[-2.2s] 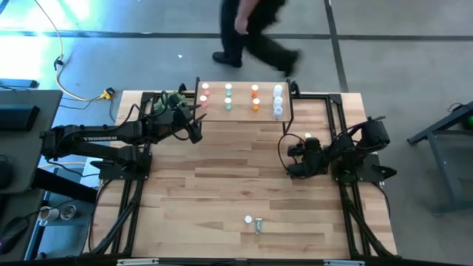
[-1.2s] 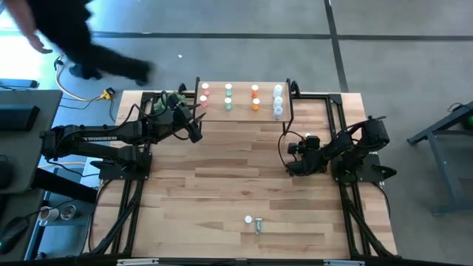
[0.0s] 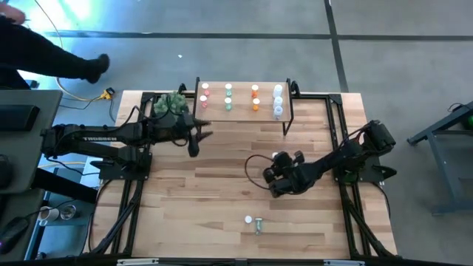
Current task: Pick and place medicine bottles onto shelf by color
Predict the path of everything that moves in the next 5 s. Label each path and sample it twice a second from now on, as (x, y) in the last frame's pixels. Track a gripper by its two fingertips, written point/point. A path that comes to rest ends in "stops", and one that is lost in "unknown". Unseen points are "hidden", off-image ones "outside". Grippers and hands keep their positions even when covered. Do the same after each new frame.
orange bottle with white cap: (277, 157) (256, 171) (246, 168) (236, 164) (225, 160) (225, 154) (224, 147) (223, 147) (223, 147) (222, 147) (222, 143)
robot's left gripper: (210, 123)/(213, 131) (212, 153)/(212, 162) (212, 164)/(210, 173) (214, 162)/(211, 171) (215, 154)/(213, 164) (220, 145)/(221, 155) (224, 141)/(224, 150) (224, 143)/(224, 152) (224, 144)/(224, 151) (224, 146)/(224, 151) (224, 142)/(224, 147)
robot's right gripper: (272, 158)/(275, 156) (253, 175)/(255, 171) (236, 184)/(237, 180) (225, 175)/(226, 171) (221, 166)/(222, 162) (219, 157)/(219, 153) (220, 153)/(220, 149) (218, 154)/(219, 150) (218, 154)/(218, 149) (217, 153)/(218, 147) (223, 150)/(225, 142)

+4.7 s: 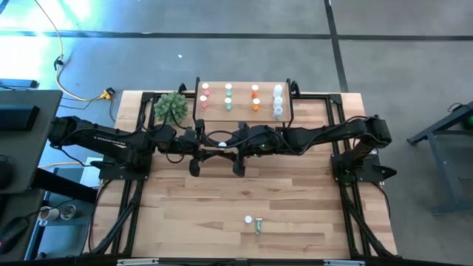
orange bottle with white cap: (222, 147) (222, 140) (222, 131) (223, 128) (230, 135) (233, 138) (234, 138) (234, 139) (234, 139) (234, 138) (238, 134)
robot's left gripper: (224, 146)/(224, 151) (224, 139)/(224, 144) (223, 129)/(224, 133) (223, 125)/(224, 130) (231, 134)/(231, 138) (233, 138)/(233, 142) (233, 139)/(234, 143) (234, 137)/(234, 141) stops
robot's right gripper: (218, 153)/(220, 146) (229, 148)/(231, 140) (239, 126)/(242, 118) (242, 105)/(244, 96) (237, 126)/(238, 118) (233, 138)/(234, 130) (232, 143)/(232, 135) stops

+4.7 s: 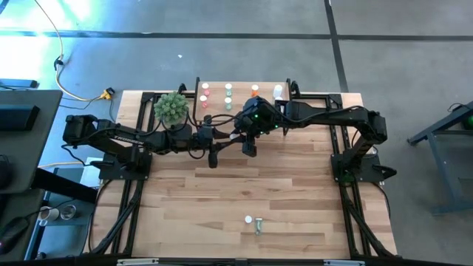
orange bottle with white cap: (234, 138) (241, 131) (248, 123) (254, 116) (258, 109) (260, 114) (258, 117) (257, 113) stops
robot's right gripper: (232, 142)/(232, 137) (233, 141)/(233, 136) (239, 132)/(240, 127) (255, 112)/(257, 106) (263, 99)/(266, 94) (257, 117)/(259, 113) (255, 115)/(257, 110) (254, 113)/(256, 108) (254, 112)/(256, 107) (254, 109)/(256, 105) (253, 108)/(255, 103)

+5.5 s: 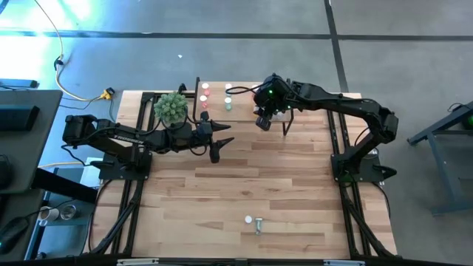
robot's right gripper: (254, 113)/(256, 108) (254, 110)/(255, 105) (253, 113)/(255, 109) (254, 113)/(256, 109) (254, 114)/(257, 108) (252, 112)/(255, 106) (252, 106)/(255, 100) (264, 113)/(267, 106) stops

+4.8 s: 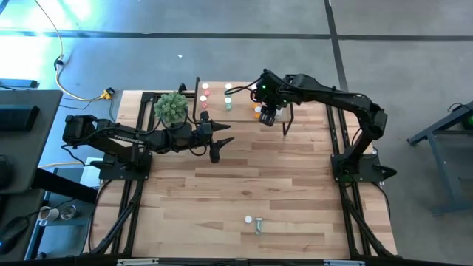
robot's left gripper: (231, 127)/(234, 138) (230, 129)/(233, 139) (229, 131)/(232, 141) (228, 134)/(231, 144) (222, 143)/(223, 153) (214, 152)/(215, 163) (212, 156)/(213, 166) (210, 158)/(211, 168) (210, 158)/(210, 168) (208, 156)/(208, 167) (205, 152)/(205, 163)
robot's right gripper: (263, 110)/(265, 104) (263, 111)/(266, 104) (269, 110)/(271, 103) (275, 126)/(278, 119) (276, 155)/(280, 149) (267, 177)/(271, 170) (258, 181)/(263, 175) (250, 195)/(254, 189) (253, 217)/(260, 212) (257, 227)/(264, 223) (258, 234)/(266, 231)

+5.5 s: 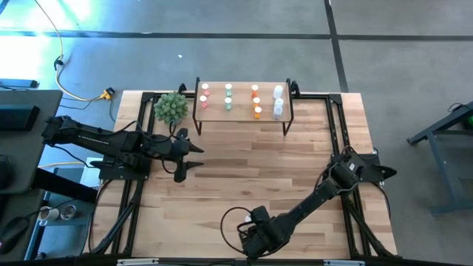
green bottle with white cap: hidden hidden hidden (252, 233) (238, 220) (220, 190) (209, 173) (204, 164) (202, 158) stops
robot's left gripper: (204, 152)/(204, 164) (203, 153)/(203, 164) (202, 153)/(202, 164) (196, 161)/(194, 171) (194, 151)/(191, 163) (190, 145)/(187, 157) (191, 151)/(187, 162) (197, 150)/(194, 161) (201, 151)/(198, 163) stops
robot's right gripper: (256, 231)/(263, 229) (254, 233)/(261, 231) (257, 233)/(260, 232) (256, 241)/(259, 239) (240, 230)/(243, 228) (221, 192)/(224, 189) (213, 177)/(215, 172) (209, 168)/(210, 164) (206, 164)/(208, 160) stops

